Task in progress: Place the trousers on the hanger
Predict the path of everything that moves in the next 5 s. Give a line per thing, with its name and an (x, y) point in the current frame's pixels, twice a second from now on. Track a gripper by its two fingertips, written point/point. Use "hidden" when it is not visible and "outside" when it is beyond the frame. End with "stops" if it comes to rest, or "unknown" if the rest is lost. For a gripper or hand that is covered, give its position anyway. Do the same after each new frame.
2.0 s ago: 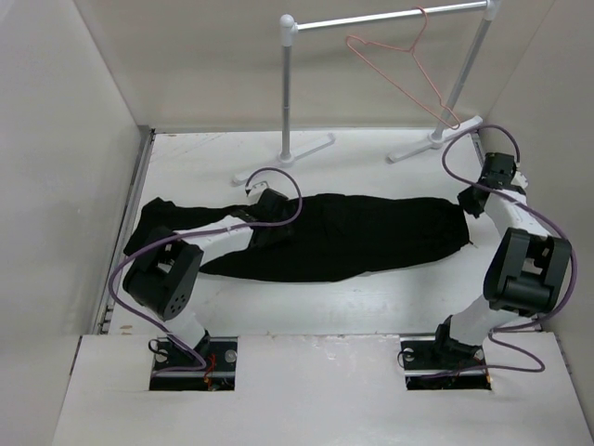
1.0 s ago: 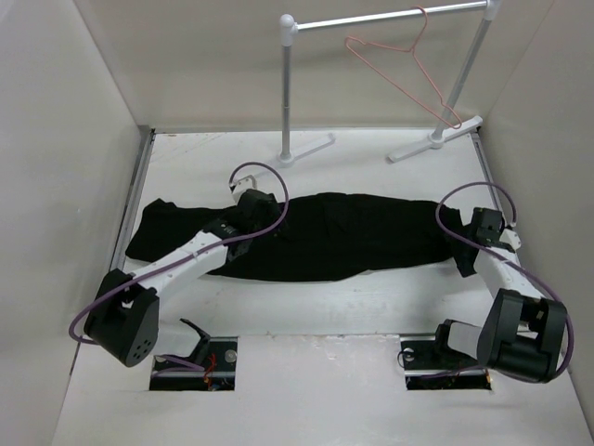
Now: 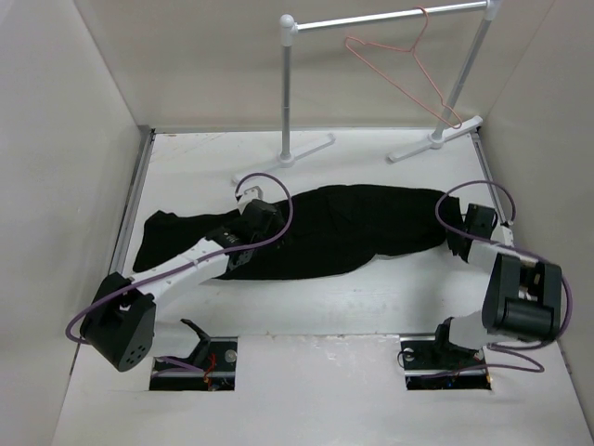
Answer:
black trousers: (304, 233) (304, 234) (304, 235) (304, 236) (304, 236) (304, 235) (308, 240) (329, 250) (311, 248) (275, 237) (247, 236)
robot's left gripper: (267, 243)/(289, 236) (268, 245)/(290, 238) (272, 239)/(291, 233) (279, 237)/(300, 232) (278, 245)/(298, 240) (275, 245)/(295, 239) (258, 235)/(277, 227) (267, 226)/(287, 219) (189, 205)/(208, 188) (152, 209)/(168, 188) (109, 194)/(124, 169)
robot's right gripper: (449, 235)/(449, 235) (448, 250)/(448, 250) (443, 232)/(451, 254) (454, 243)/(466, 271) (459, 230)/(468, 257) (452, 223)/(459, 245) (467, 228)/(468, 230) (496, 229)/(497, 231) (421, 197)/(422, 198) (264, 160)/(266, 161) (175, 220)/(204, 225)

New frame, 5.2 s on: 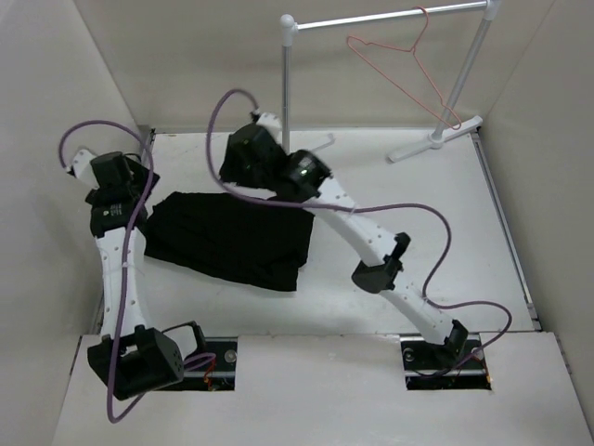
black trousers: (233, 236) (234, 238) (234, 238) (234, 238) (234, 241) (233, 246) (232, 252) (232, 254) (232, 253) (238, 251) (247, 246)
robot's left gripper: (131, 199)/(147, 176) (168, 246)/(182, 228) (217, 227)/(225, 221) (272, 263)/(282, 261) (276, 220)/(287, 215) (300, 217)/(311, 215) (299, 219)/(310, 217) (265, 208)/(281, 201) (212, 280)/(222, 269) (240, 276)/(249, 265) (238, 238)/(246, 227)
robot's right gripper: (221, 173)/(241, 176) (258, 178)/(258, 178) (357, 228)/(363, 226) (317, 233)/(326, 235) (299, 257)/(310, 259) (301, 257)/(301, 257) (292, 285)/(292, 285) (292, 290)/(296, 289) (282, 291)/(283, 291) (313, 252)/(319, 253) (283, 257)/(285, 258)

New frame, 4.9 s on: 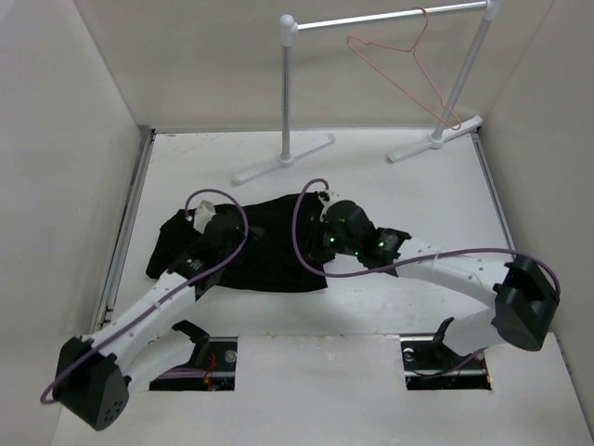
pink wire hanger: (408, 68) (408, 68) (408, 68) (408, 68) (408, 68) (408, 68) (407, 67) (405, 65) (397, 61) (392, 64) (395, 108)
robot's left gripper: (252, 241)/(261, 230) (201, 257)/(207, 243) (203, 231)/(210, 216) (198, 242)/(206, 227) (212, 209)/(224, 196) (288, 229)/(294, 227) (292, 234)/(299, 232) (289, 236)/(296, 234) (289, 235)/(296, 233) (286, 236)/(293, 233) (291, 180)/(302, 174)
robot's right gripper: (291, 250)/(294, 251) (300, 274)/(302, 275) (311, 229)/(315, 230) (321, 235)/(321, 235) (321, 207)/(331, 211) (457, 49)/(475, 58) (433, 80)/(460, 87) (424, 94)/(439, 97) (411, 96)/(411, 96) (408, 88)/(408, 88) (410, 131)/(410, 131)

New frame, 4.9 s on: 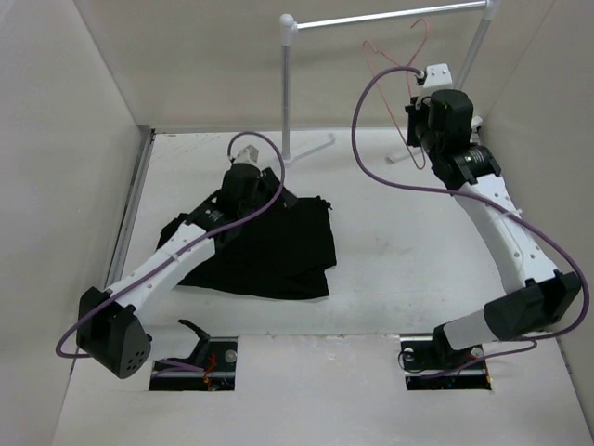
pink wire hanger: (401, 90) (381, 159) (380, 193) (370, 202) (375, 205) (372, 212) (349, 234) (338, 246) (335, 248) (333, 252) (330, 254)
robot's left gripper: (286, 202)/(295, 198) (329, 151)/(347, 146) (374, 174)/(392, 179) (375, 168)/(392, 174) (375, 169)/(379, 171) (362, 177)/(366, 177) (346, 193)/(349, 193) (322, 221)/(324, 221) (318, 220)/(320, 219) (314, 223)/(315, 222) (306, 229)/(308, 228)
robot's right gripper: (413, 120)/(413, 120) (390, 196)/(390, 196) (384, 216)/(384, 216) (376, 226)/(376, 226) (377, 225)/(377, 225) (374, 229)/(377, 228) (376, 232)/(384, 231) (343, 238)/(346, 238) (335, 235)/(344, 236) (327, 235)/(339, 236) (314, 246)/(326, 249)

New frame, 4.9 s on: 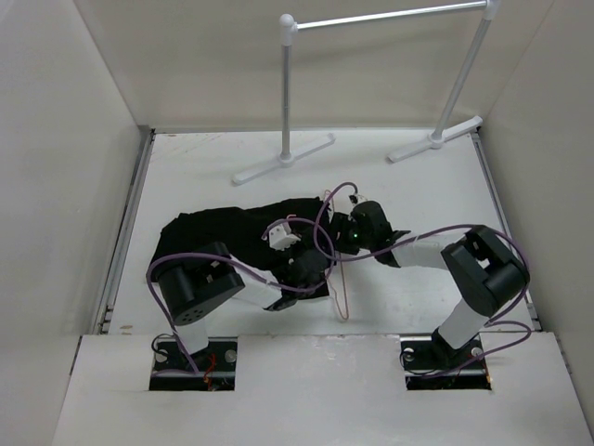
black trousers: (254, 250) (246, 256) (280, 252) (295, 252) (307, 252) (314, 251) (311, 245) (308, 240) (308, 234) (325, 208) (348, 171)
pink wire hanger: (332, 253) (321, 257) (281, 255) (269, 259) (288, 249) (301, 240) (305, 234) (308, 227) (314, 218) (336, 179) (363, 122)
robot's left gripper: (308, 228)/(310, 227) (299, 231)/(301, 230) (262, 227)/(264, 226) (253, 228)/(255, 227) (283, 216)/(285, 215) (294, 205)/(296, 204) (302, 192)/(304, 191) (300, 191)/(312, 187) (294, 185)/(326, 174) (251, 165)/(282, 155) (226, 207)/(260, 197)
robot's right gripper: (317, 244)/(330, 247) (315, 256)/(315, 256) (345, 229)/(345, 229) (361, 236)/(365, 240) (357, 229)/(361, 230) (324, 247)/(338, 246) (294, 251)/(304, 250) (294, 248)/(294, 248) (305, 231)/(306, 231) (327, 201)/(327, 201) (359, 115)/(359, 115)

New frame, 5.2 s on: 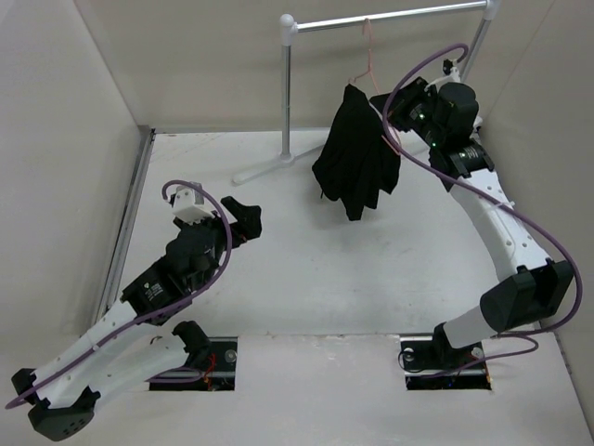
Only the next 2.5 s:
black trousers: (357, 154) (379, 136) (390, 124) (391, 129) (385, 127) (389, 123)
pink wire hanger: (376, 96) (401, 78) (412, 66) (409, 74) (401, 77) (394, 76)
robot's left gripper: (225, 217)/(259, 207) (233, 221)/(266, 210) (233, 222)/(265, 210) (231, 223)/(262, 210) (228, 223)/(258, 208) (214, 235)/(245, 218)
robot's right gripper: (372, 98)/(372, 98) (393, 84)/(393, 85) (409, 70)/(410, 70) (406, 80)/(408, 83) (406, 78)/(421, 98) (423, 138)/(442, 156)

